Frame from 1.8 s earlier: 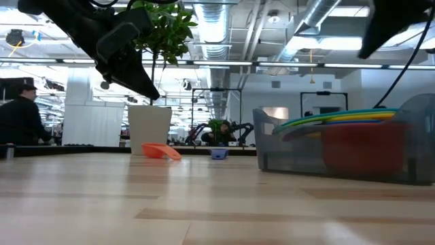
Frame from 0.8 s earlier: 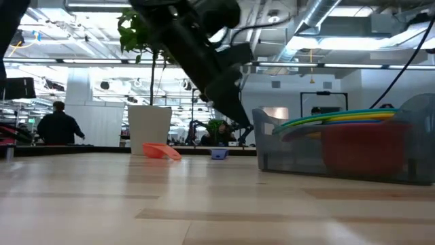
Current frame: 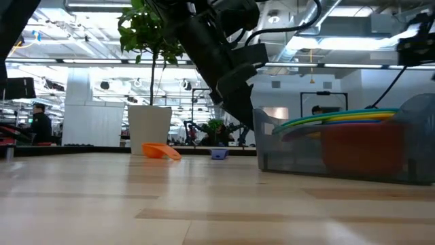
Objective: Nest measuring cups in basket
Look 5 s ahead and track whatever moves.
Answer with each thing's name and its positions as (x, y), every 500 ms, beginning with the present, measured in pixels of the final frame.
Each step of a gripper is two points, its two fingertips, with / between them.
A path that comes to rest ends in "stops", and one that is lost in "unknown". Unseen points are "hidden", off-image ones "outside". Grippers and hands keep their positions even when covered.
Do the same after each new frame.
translucent gray basket: (348, 145) (349, 145) (346, 144) (337, 142) (317, 142) (331, 142) (318, 140) stops
stack of multicolored measuring cups: (353, 140) (353, 139) (347, 138) (338, 136) (324, 136) (334, 136) (320, 136) stops
robot's left gripper: (257, 130)/(257, 130) (256, 133)/(256, 133) (237, 135)/(237, 135) (217, 136)/(217, 136) (184, 136)/(184, 136) (202, 128)/(202, 128) (142, 138)/(142, 138) (121, 79)/(121, 79) (114, 110)/(114, 110) (154, 122)/(154, 122) (150, 137)/(145, 145)
robot's right gripper: outside (401, 151)/(402, 150) (386, 153)/(386, 152) (378, 154)/(378, 154) (392, 158)/(391, 158) (394, 159)/(393, 158) (417, 152)/(417, 150) (366, 81)/(367, 80) (313, 91)/(313, 91) (299, 104)/(300, 104) (301, 105)/(301, 104)

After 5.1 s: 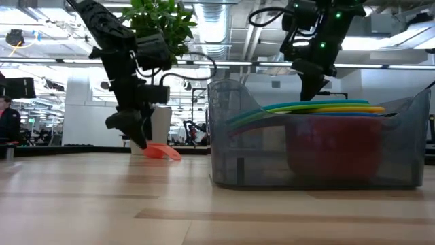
orange measuring cup: (160, 150) (160, 150) (162, 139) (129, 147) (95, 156) (82, 161) (101, 161) (124, 162) stops
robot's left gripper: (150, 140)/(145, 149) (155, 153)/(151, 158) (148, 146)/(148, 146) (145, 110)/(145, 110) (113, 117)/(113, 117) (86, 171)/(86, 171) (124, 151)/(114, 154) (138, 119)/(130, 123) (189, 91)/(187, 92) (170, 96)/(170, 96) (99, 131)/(99, 131)
robot's right gripper: (300, 105)/(301, 104) (300, 103)/(301, 103) (311, 105)/(312, 104) (361, 112)/(362, 112) (394, 112)/(395, 112) (387, 100)/(388, 101) (387, 99)/(388, 101) (387, 100)/(388, 101) (387, 100)/(388, 101) (323, 82)/(324, 81) (250, 73)/(250, 73)

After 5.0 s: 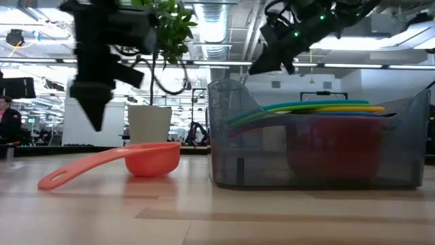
robot's left gripper: (99, 131)/(99, 131) (100, 107)/(100, 107) (113, 107)/(113, 107) (114, 107)/(114, 107) (116, 106)/(116, 106) stops
robot's right gripper: (250, 73)/(250, 73) (238, 77)/(239, 78) (222, 113)/(224, 113) (207, 127)/(214, 128) (208, 129)/(217, 131) (205, 128)/(215, 131) (204, 138)/(214, 139) (216, 143)/(223, 142) (227, 145)/(228, 144) (229, 148)/(227, 144) (228, 147)/(223, 143)

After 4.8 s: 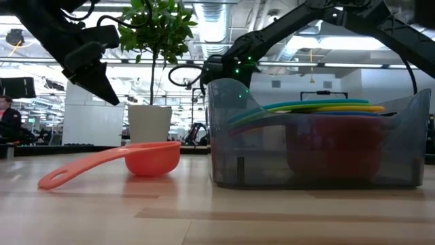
robot's right gripper: (228, 147)/(224, 143) (235, 148)/(230, 144) (233, 147)/(226, 143) (230, 147)/(223, 144) (227, 152)/(221, 149) (227, 152)/(223, 150) (227, 152)/(226, 151) (227, 145)/(226, 144) (231, 140)/(231, 140) (227, 137)/(227, 137) (221, 112)/(221, 112)

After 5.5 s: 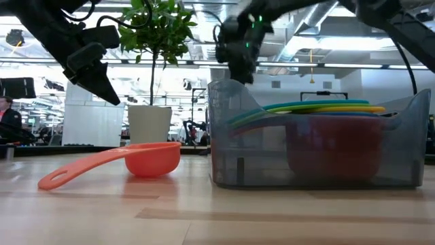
robot's left gripper: (118, 104)/(118, 104) (120, 103)/(120, 103) (125, 99)/(125, 99) (125, 99)/(125, 99) (125, 99)/(125, 99) (125, 100)/(125, 100) (123, 101)/(123, 101) (123, 101)/(123, 101) (157, 89)/(157, 89) (146, 108)/(145, 109) (152, 108)/(150, 110)
robot's right gripper: (229, 94)/(229, 94) (218, 134)/(219, 134) (227, 144)/(227, 144) (231, 148)/(231, 148) (239, 148)/(239, 148) (251, 150)/(251, 150) (252, 121)/(252, 121) (283, 75)/(283, 75) (303, 89)/(303, 89) (338, 94)/(338, 95) (357, 96)/(357, 96)

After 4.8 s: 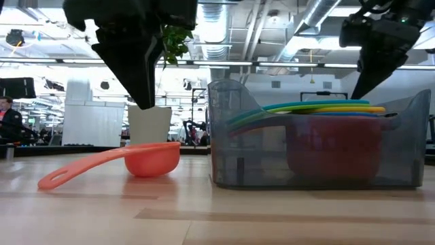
orange measuring cup: (124, 162) (124, 162) (124, 162) (119, 144) (107, 110) (220, 60) (294, 65) (313, 93) (317, 107) stops
robot's left gripper: (151, 107)/(146, 108) (144, 125)/(142, 129) (149, 133)/(147, 138) (153, 157)/(151, 166) (137, 143)/(137, 143) (247, 44)/(247, 44) (311, 72)/(311, 72) (321, 87)/(321, 87) (277, 75)/(277, 75) (165, 74)/(164, 75) (135, 100)/(135, 101)
robot's right gripper: (352, 98)/(352, 98) (363, 93)/(363, 93) (369, 90)/(368, 90) (367, 88)/(366, 88) (367, 88)/(367, 89) (380, 97)/(379, 98) (388, 100)/(387, 101) (389, 101)/(388, 101) (380, 96)/(378, 97) (286, 75)/(286, 76) (248, 115)/(249, 116)

